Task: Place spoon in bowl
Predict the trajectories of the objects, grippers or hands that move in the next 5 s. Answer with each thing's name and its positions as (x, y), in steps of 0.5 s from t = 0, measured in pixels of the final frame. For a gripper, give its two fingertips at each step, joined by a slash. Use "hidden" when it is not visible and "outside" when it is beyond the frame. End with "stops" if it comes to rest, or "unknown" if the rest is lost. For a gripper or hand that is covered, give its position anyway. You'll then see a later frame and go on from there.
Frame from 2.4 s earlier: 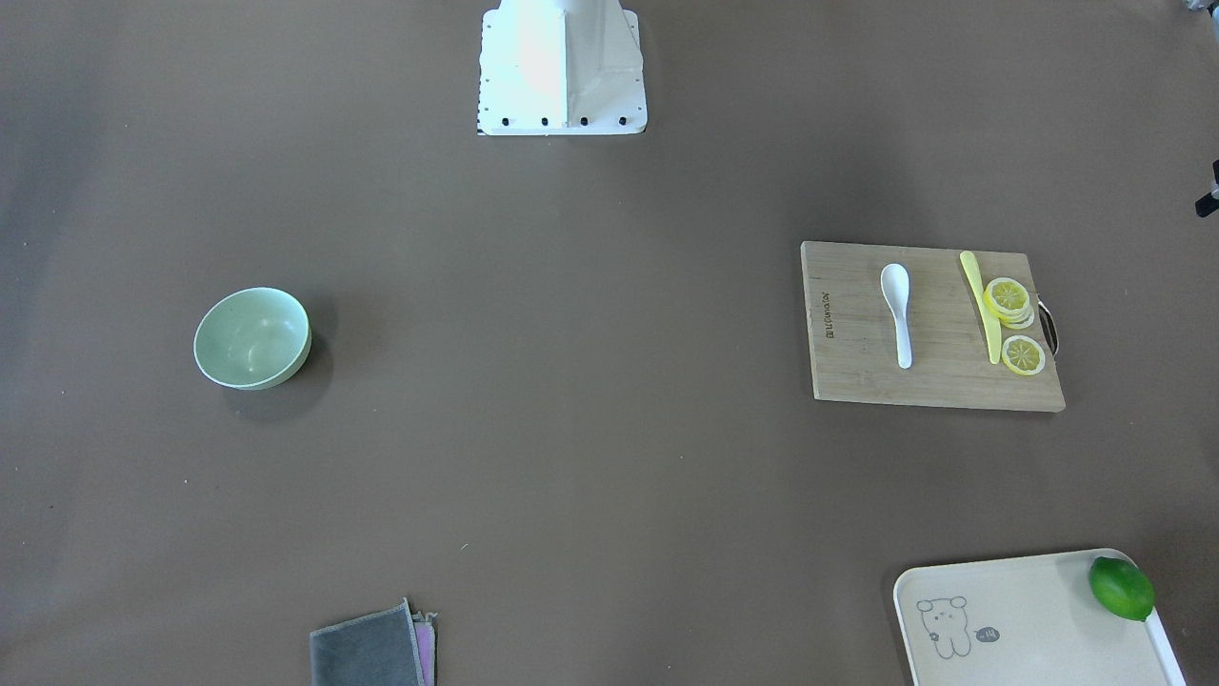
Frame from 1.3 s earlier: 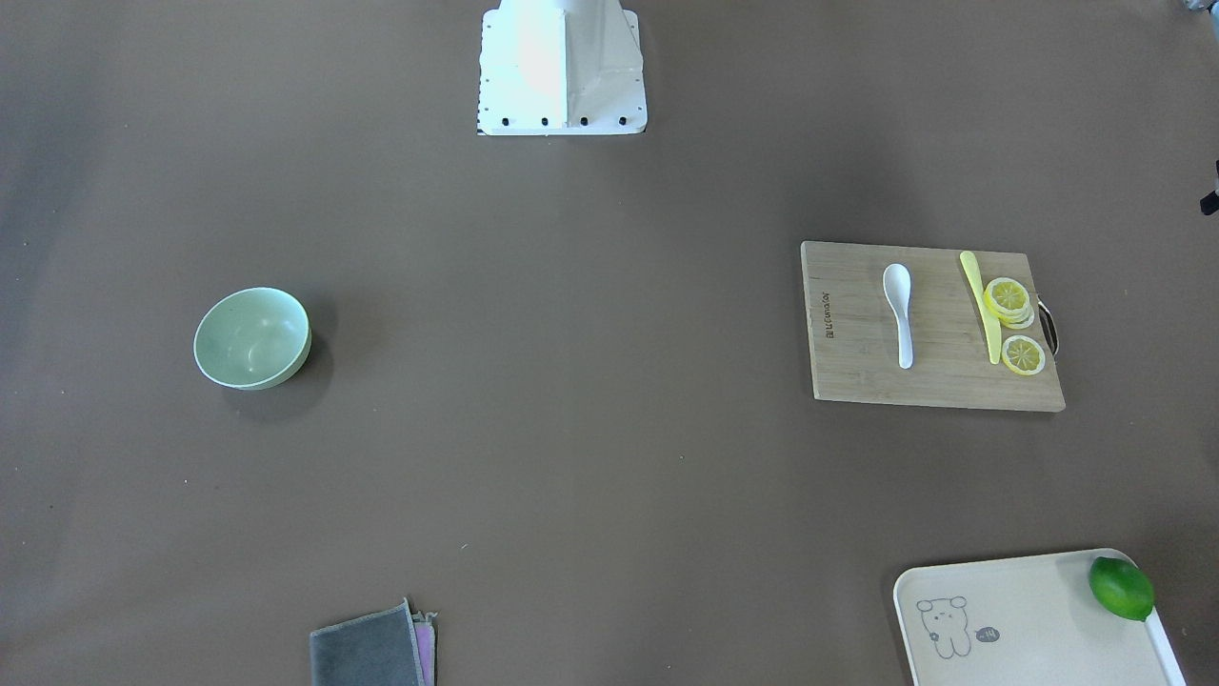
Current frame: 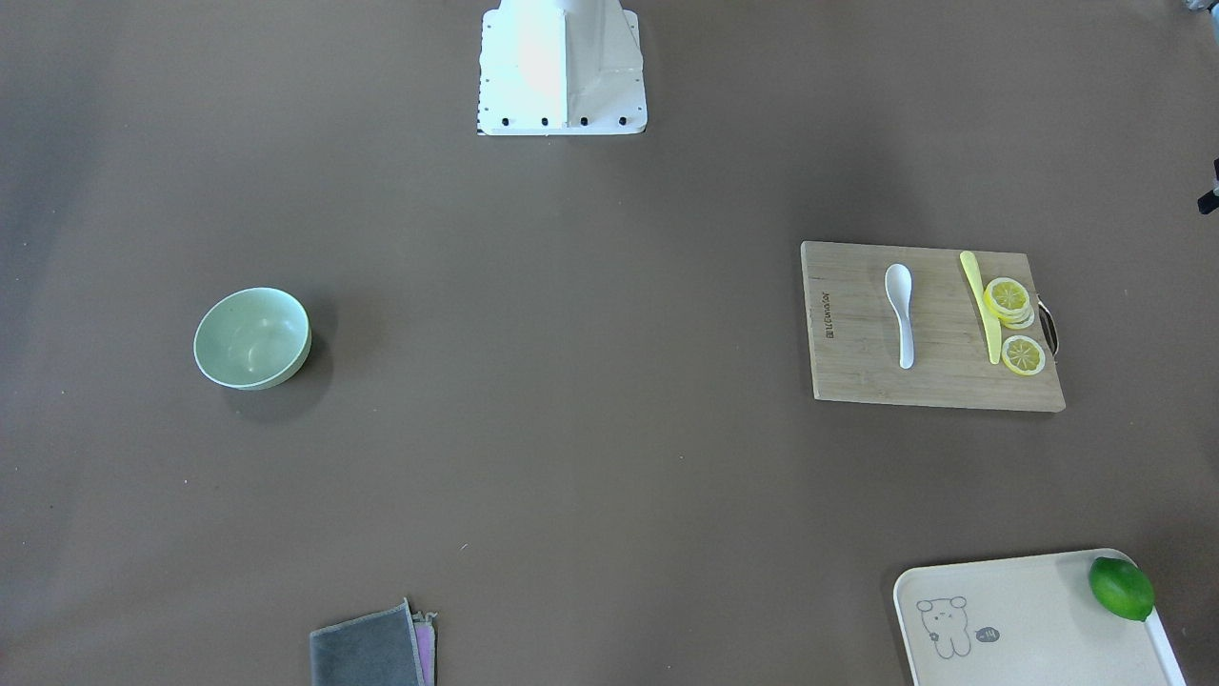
light green bowl: (251, 339) (251, 339) (251, 339) (253, 338) (257, 337) (269, 341) (315, 338) (425, 321) (498, 308) (527, 298) (546, 292)
white spoon: (901, 311) (901, 311) (901, 311) (901, 311) (901, 311) (901, 311) (901, 311) (901, 311) (888, 310) (859, 308) (800, 304)
robot's left gripper: outside/(1200, 213) outside/(1200, 219) (1174, 271)/(1105, 255) (1088, 300)/(1018, 285) (1047, 308)/(977, 294) (1041, 309)/(972, 296) (1017, 326)/(952, 317) (961, 335)/(909, 327) (925, 337)/(877, 328) (898, 337)/(881, 334) (784, 323)/(773, 320)
robot's right gripper: outside outside (22, 325)/outside (176, 346)/(113, 361) (245, 348)/(192, 361) (230, 355)/(218, 358) (253, 358)/(250, 359) (380, 341)/(377, 341) (470, 311)/(467, 312) (496, 299)/(493, 299) (515, 295)/(486, 299)

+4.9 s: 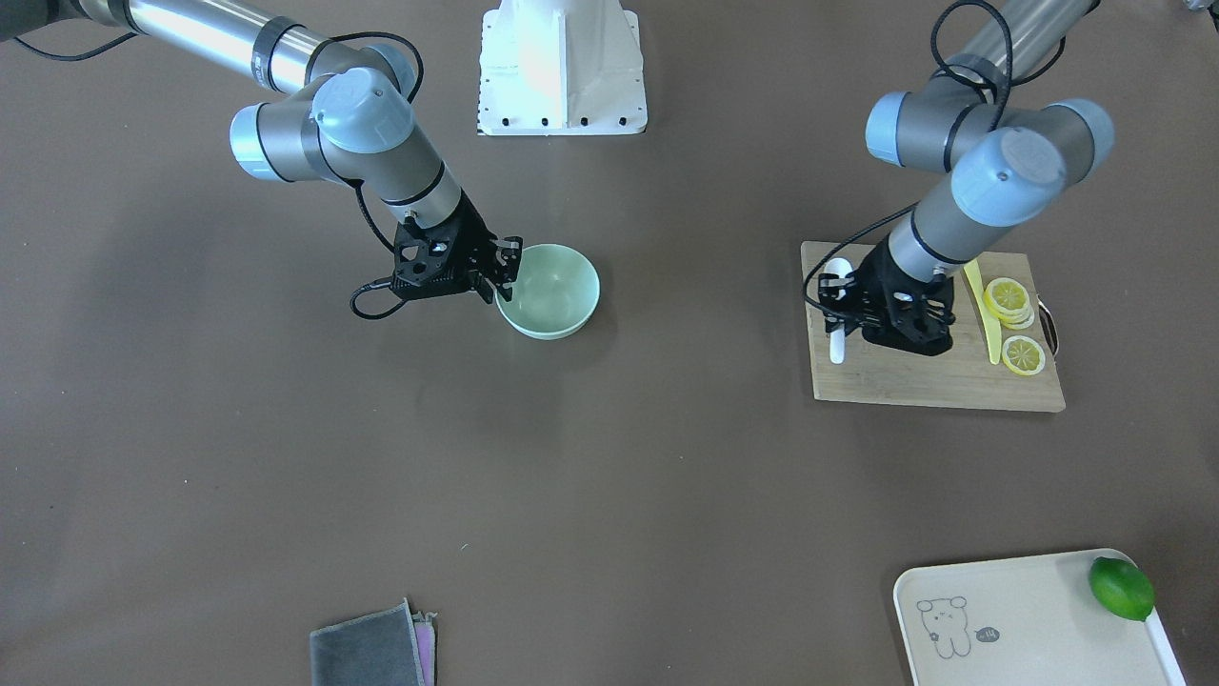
white spoon: (838, 307) (707, 298) (577, 289) (545, 321) stops
robot's left gripper: (839, 331)/(828, 328) (666, 297)/(654, 294) (564, 295)/(551, 293) (576, 311)/(532, 302) (784, 329)/(712, 313) (1083, 302)/(1002, 276) outside/(1177, 240) outside outside outside outside
robot's right gripper: (505, 297)/(495, 298) (487, 293)/(429, 302) (341, 302)/(276, 316) (265, 310)/(198, 325) (125, 319)/(51, 335) outside outside outside outside outside outside

